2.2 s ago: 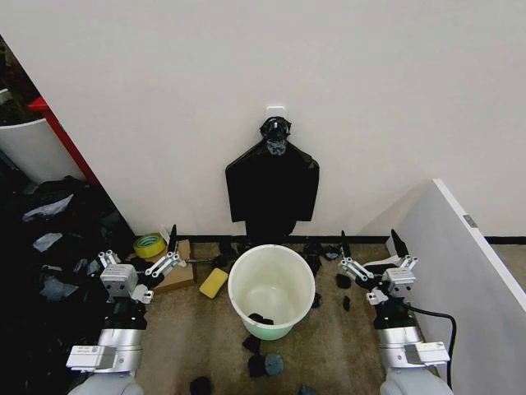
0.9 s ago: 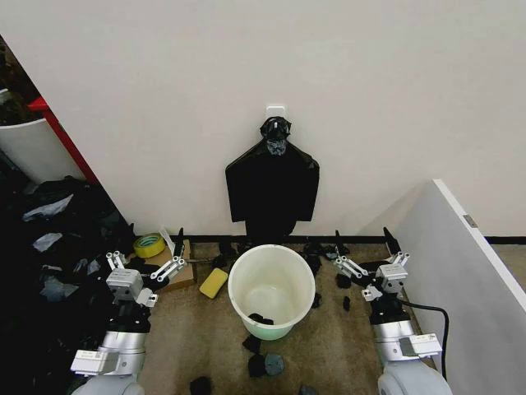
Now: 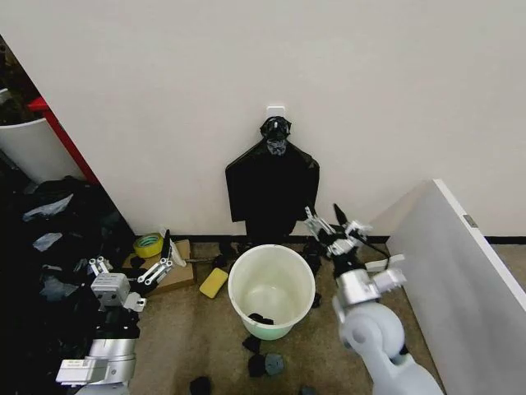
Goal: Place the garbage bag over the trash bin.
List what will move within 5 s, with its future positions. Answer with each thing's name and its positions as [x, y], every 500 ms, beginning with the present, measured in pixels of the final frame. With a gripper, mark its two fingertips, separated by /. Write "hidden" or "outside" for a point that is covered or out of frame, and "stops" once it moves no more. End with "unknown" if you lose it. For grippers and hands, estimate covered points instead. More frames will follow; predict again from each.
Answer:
robot's right gripper: [330, 202]/[306, 196] [297, 170]/[288, 151] [285, 157]/[279, 141] [285, 144]/[283, 138] [281, 143]/[281, 143] [277, 182]/[277, 182] [272, 228]/[272, 228] [266, 267]/[266, 267] [267, 285]/[267, 285] [273, 277]/[273, 277] [295, 247]/[284, 256]

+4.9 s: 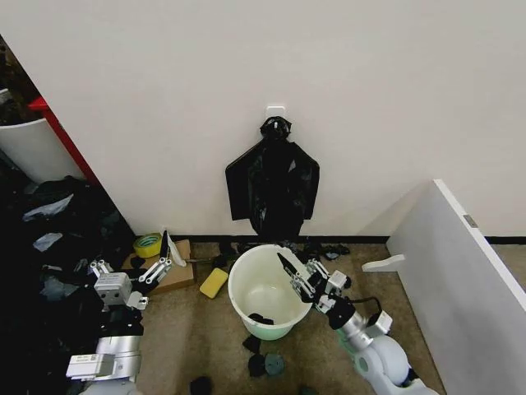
black garbage bag: [278, 188] [284, 193] [285, 194] [282, 194] [282, 195] [283, 195] [275, 195] [270, 194] stops
robot's left gripper: [116, 235]/[164, 234] [118, 235]/[165, 234] [118, 236]/[164, 234] [118, 237]/[164, 236] [117, 238]/[163, 236] [118, 238]/[164, 236] [140, 202]/[182, 211] [203, 178]/[224, 212] [228, 186]/[236, 218] [232, 196]/[236, 216] [231, 198]/[232, 200]
robot's right gripper: [289, 250]/[281, 257] [323, 249]/[297, 254] [317, 264]/[288, 266] [313, 215]/[284, 237] [307, 212]/[295, 225] [302, 216]/[302, 217] [291, 214]/[291, 215] [279, 202]/[279, 202] [272, 200]/[272, 200] stops

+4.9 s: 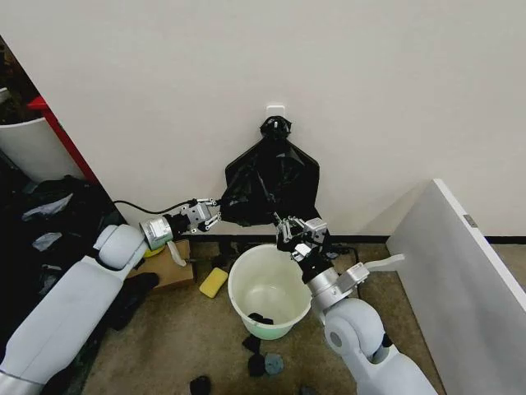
black garbage bag: [270, 190] [267, 191] [263, 194] [258, 198] [254, 217] [266, 235] [271, 246] [270, 257] [270, 270] [269, 287] [272, 298]
robot's left gripper: [231, 200]/[234, 204] [227, 186]/[227, 186] [206, 172]/[206, 172] [192, 197]/[192, 197] [187, 200]/[188, 200] [203, 193]/[203, 193] [209, 209]/[209, 209] [215, 231]/[215, 231] [237, 260]/[237, 260] [223, 275]/[223, 275] [230, 293]/[230, 293]
robot's right gripper: [273, 203]/[273, 203] [274, 205]/[274, 205] [282, 209]/[282, 209] [300, 234]/[300, 234] [307, 253]/[307, 253] [316, 222]/[316, 222] [313, 221]/[313, 221] [306, 239]/[306, 239] [311, 273]/[311, 273] [314, 312]/[314, 312] [313, 328]/[313, 328]

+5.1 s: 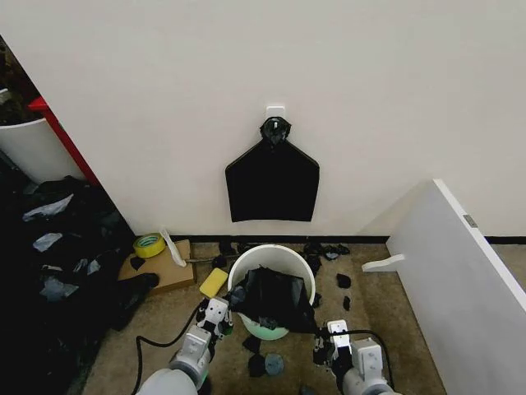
black garbage bag: [273, 300] [271, 305] [271, 298] [266, 302] [267, 306] stops
robot's left gripper: [230, 296]/[231, 296] [225, 309]/[225, 309] [225, 286]/[225, 286] [216, 311]/[216, 311] [222, 319]/[222, 319] [227, 318]/[227, 318] [207, 322]/[224, 329] [188, 328]/[222, 340] [187, 318]/[220, 327] [190, 319]/[224, 330] [187, 322]/[223, 333]
robot's right gripper: [313, 329]/[313, 329] [319, 338]/[319, 338] [317, 330]/[317, 330] [320, 333]/[319, 333] [325, 326]/[325, 326] [323, 323]/[323, 323] [328, 331]/[311, 338] [333, 329]/[300, 343] [312, 311]/[280, 327] [305, 309]/[275, 328] [309, 312]/[279, 329]

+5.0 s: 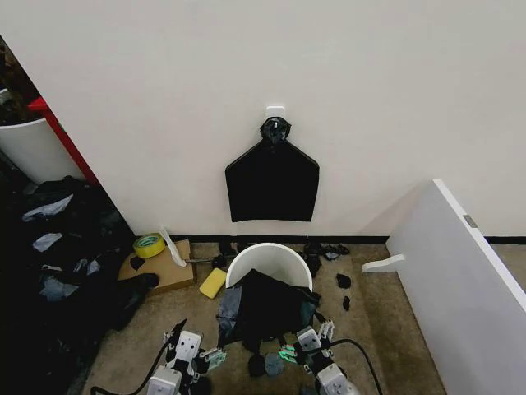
black garbage bag: [266, 308] [265, 310] [267, 306] [272, 300] [272, 299] [265, 302] [261, 304] [260, 304] [261, 304] [261, 305] [256, 305]
robot's left gripper: [187, 322]/[223, 333] [183, 326]/[221, 337] [184, 314]/[223, 322] [197, 294]/[236, 302] [192, 277]/[232, 284] [197, 261]/[232, 270] [173, 277]/[209, 284] [191, 293]/[223, 303] [209, 297]/[227, 303] [215, 306]/[216, 306] [209, 316]/[209, 316]
robot's right gripper: [309, 312]/[279, 329] [310, 312]/[281, 329] [314, 310]/[284, 327] [314, 312]/[284, 328] [313, 314]/[284, 331] [313, 312]/[284, 329] [312, 315]/[279, 334] [312, 314]/[278, 331] [313, 315]/[280, 333] [315, 318]/[282, 336] [323, 323]/[292, 339]

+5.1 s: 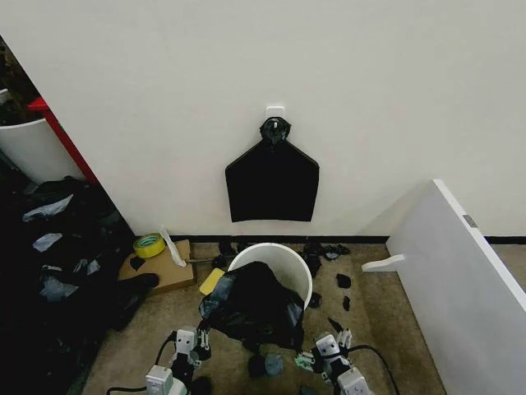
black garbage bag: [255, 305] [261, 307] [263, 306] [266, 306] [266, 307] [265, 306] [265, 308] [265, 308] [265, 308] [267, 306] [270, 304]
robot's left gripper: [211, 317]/[211, 317] [223, 321]/[223, 321] [221, 320]/[221, 320] [227, 327]/[227, 327] [211, 331]/[222, 335] [197, 327]/[225, 339] [195, 312]/[229, 324] [172, 264]/[209, 266] [151, 259]/[189, 255] stops
robot's right gripper: [326, 321]/[296, 337] [328, 312]/[305, 326] [316, 322]/[309, 327] [323, 318]/[323, 318] [320, 318]/[320, 318] [310, 319]/[305, 325] [318, 318]/[309, 348] [325, 239]/[304, 266] [299, 239]/[279, 257] [293, 244]/[279, 262] [291, 264]/[286, 271]

